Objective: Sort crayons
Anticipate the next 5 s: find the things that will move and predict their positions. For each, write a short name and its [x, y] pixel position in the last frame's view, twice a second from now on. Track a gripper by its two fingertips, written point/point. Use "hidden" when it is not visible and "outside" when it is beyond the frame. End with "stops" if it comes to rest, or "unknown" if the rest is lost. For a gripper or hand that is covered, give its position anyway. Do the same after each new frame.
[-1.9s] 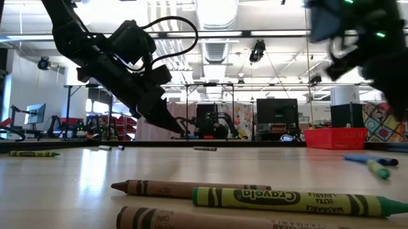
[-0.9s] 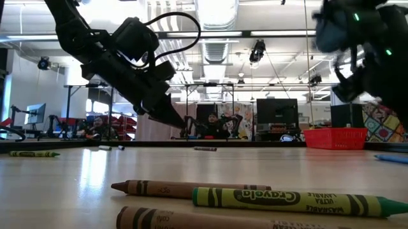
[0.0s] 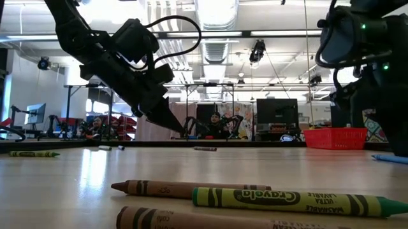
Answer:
blue crayon: [400, 160] [400, 160] [380, 160] [372, 161] [365, 161] [357, 162] [355, 162] [354, 162] [348, 162] [322, 160] [261, 158]
blue crayon: [400, 158] [400, 158] [333, 128] hidden hidden hidden hidden hidden hidden hidden hidden
green crayon: hidden hidden hidden hidden hidden hidden hidden hidden [390, 165] [340, 128] [237, 27]
robot's left gripper: [178, 130]/[181, 130] [178, 130]/[181, 130] [181, 127]/[184, 127] [176, 132]/[178, 133] [176, 133]/[178, 134] [183, 126]/[185, 126] [205, 116]/[204, 114] [240, 154]/[240, 155] [252, 159]/[252, 161] [252, 96]/[253, 92] [194, 40]/[191, 30]
robot's right gripper: outside outside [316, 124]/[316, 124] [310, 106]/[311, 106] [313, 109]/[320, 105] [302, 121]/[309, 120] [333, 113]/[337, 117] outside/[401, 142] outside [324, 110]/[324, 110] [229, 9]/[229, 9]

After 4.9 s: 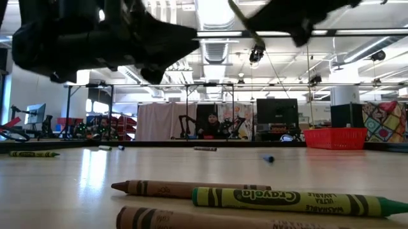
blue crayon: [268, 158] [229, 157] [202, 156] [184, 156] [174, 156] stops
green crayon: [246, 23] [199, 42] [193, 30] [127, 78] hidden hidden hidden hidden hidden hidden hidden
robot's left gripper: [197, 43]/[196, 34] [197, 25]/[191, 10] [194, 20]/[194, 19] [126, 85]/[126, 85] outside outside [40, 112]/[33, 108] [56, 137]/[52, 137] [45, 151]/[42, 152] [48, 151]/[46, 152] [67, 136]/[66, 136]
robot's right gripper: [245, 26]/[245, 26] [199, 47]/[199, 47] [192, 34]/[192, 35] [222, 57]/[229, 63] [245, 58]/[250, 63] [245, 59]/[251, 64] [245, 62]/[250, 66] [248, 67]/[254, 70] stops

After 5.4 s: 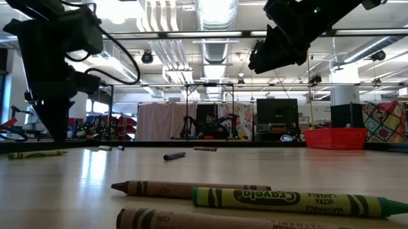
green crayon: [38, 154] [43, 141] [48, 128] [52, 117] hidden hidden hidden hidden hidden hidden hidden
robot's left gripper: [58, 141]/[59, 142] [46, 156]/[45, 161] [78, 140]/[79, 140] [49, 107]/[49, 107] outside outside outside [4, 33]/outside [79, 65]/[70, 60] [145, 94]/[146, 92] [142, 94]/[144, 93]
robot's right gripper: [250, 68]/[255, 72] [251, 70]/[256, 73] [252, 71]/[257, 74] [252, 72]/[256, 73] [250, 74]/[255, 75] [249, 75]/[254, 76] [246, 92]/[251, 91] [217, 96]/[223, 97] [211, 91]/[216, 94] [194, 106]/[202, 109] [177, 125]/[185, 127]

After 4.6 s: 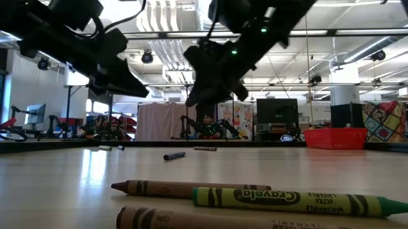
blue crayon: [121, 148] [121, 148] [121, 148] [121, 148] [121, 148] [123, 147] [123, 148] [133, 149] [191, 128] [256, 108] [311, 104]
robot's left gripper: [146, 94]/[147, 93] [139, 96]/[141, 95] [132, 69]/[134, 67] [117, 16]/[119, 13] [114, 20]/[116, 18] [113, 20]/[115, 18] [114, 21]/[116, 19] [114, 20]/[116, 19] [113, 20]/[115, 19] [122, 16]/[123, 14] [133, 12]/[134, 11]
robot's right gripper: [189, 106]/[197, 108] [168, 125]/[176, 127] [134, 128]/[141, 131] [130, 131]/[137, 133] [119, 139]/[127, 141] [125, 157]/[132, 157] [133, 160]/[133, 160] [145, 150]/[146, 150] [180, 129]/[181, 129] [274, 108]/[274, 108] [324, 102]/[324, 102]

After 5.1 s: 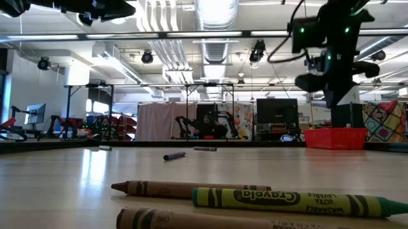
blue crayon: [320, 103] [314, 117] hidden hidden hidden hidden hidden hidden hidden hidden hidden
red plastic basket: [335, 138] [335, 138] [296, 137] [256, 137] [279, 138] [311, 139] [318, 139] [324, 139] [331, 139] stops
robot's left gripper: [135, 13]/[137, 11] [135, 21]/[137, 20] stops
robot's right gripper: [331, 106]/[331, 106] [325, 117]/[327, 117] [315, 129]/[326, 127] [251, 127]/[259, 128] [299, 131]/[306, 126] [328, 123]/[335, 117] [273, 123]/[281, 123] [292, 133]/[299, 130] [268, 128]/[274, 128] [223, 128]/[231, 129] [209, 150]/[215, 150]

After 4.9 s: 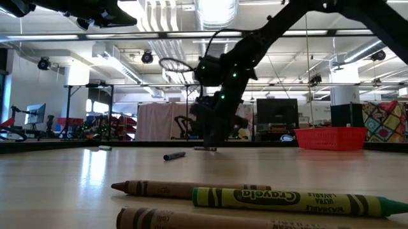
brown crayon: [205, 149] [212, 135] [237, 104] [298, 57] [360, 29] [388, 39] hidden hidden hidden hidden hidden
robot's left gripper: [134, 23]/[136, 22] [134, 23]/[136, 22] [137, 25]/[139, 24] [142, 18]/[144, 17] [165, 19]/[168, 18] [189, 11]/[190, 9] [167, 31]/[167, 30] [155, 45]/[155, 43] [153, 44]/[153, 42] [117, 62]/[114, 59] [130, 76]/[118, 69]
robot's right gripper: [207, 146]/[214, 146] [220, 150]/[221, 150] [250, 103]/[250, 103] [318, 48]/[318, 49] [392, 18]/[392, 18] outside outside outside outside outside [404, 142]/[374, 144]

